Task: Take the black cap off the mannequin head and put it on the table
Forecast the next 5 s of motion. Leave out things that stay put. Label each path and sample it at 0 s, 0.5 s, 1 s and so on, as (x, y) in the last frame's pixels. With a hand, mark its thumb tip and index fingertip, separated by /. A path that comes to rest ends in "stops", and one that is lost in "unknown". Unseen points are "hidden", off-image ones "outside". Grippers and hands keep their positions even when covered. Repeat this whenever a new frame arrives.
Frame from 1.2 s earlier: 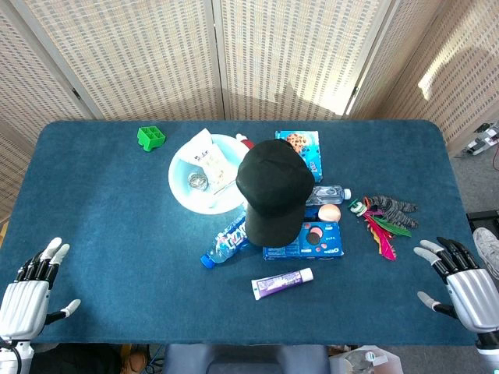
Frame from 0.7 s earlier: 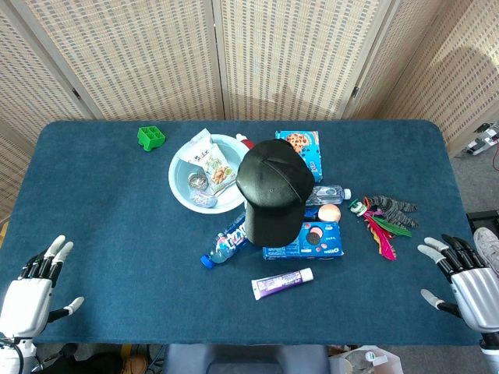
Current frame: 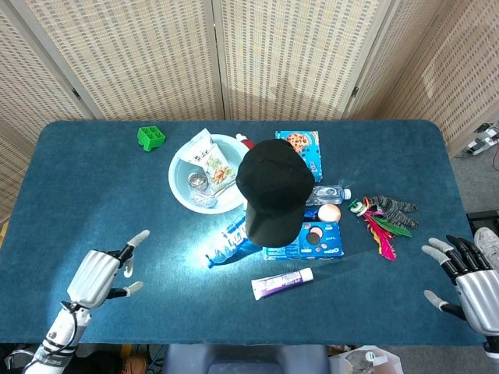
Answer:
black baseball cap: (274, 191) (274, 191) (274, 191) (274, 191) (274, 191) (275, 191) (276, 187) (276, 184) (278, 176) (278, 162) (264, 133)
left robot hand: (141, 284)/(147, 232) (197, 273)/(207, 238) (230, 267)/(241, 238) (245, 259)/(252, 235) (255, 250)/(257, 231) (260, 247)/(260, 229) (261, 240)/(260, 223) (251, 229)/(253, 214) (245, 214)/(249, 201) (244, 193)/(247, 183) (226, 161)/(227, 152)
right robot hand: (426, 292)/(423, 248) (428, 293)/(425, 248) (431, 293)/(429, 249) (435, 294)/(434, 249) (441, 295)/(441, 249) (442, 295)/(443, 249) (443, 295)/(444, 249) (444, 295)/(445, 249) (444, 295)/(445, 249) (444, 296)/(446, 249) (448, 297)/(449, 250)

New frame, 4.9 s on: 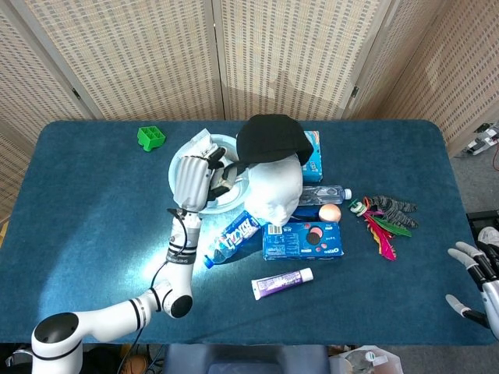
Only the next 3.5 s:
black baseball cap: (271, 140) (220, 121) (165, 131) (132, 157) (119, 185) (131, 198) (142, 208) (141, 221)
left robot hand: (235, 168)/(235, 159) (180, 149)/(182, 139) (124, 160)/(125, 150) (92, 184)/(93, 175) (82, 208)/(84, 200) (107, 225)/(108, 218) (129, 240)/(129, 225) (125, 259)/(126, 214)
right robot hand: (448, 297)/(449, 250) (445, 296)/(447, 250) (440, 294)/(440, 248) (436, 292)/(435, 247) (433, 291)/(431, 246) (431, 291)/(429, 246) (433, 292)/(432, 247) (435, 292)/(433, 247)

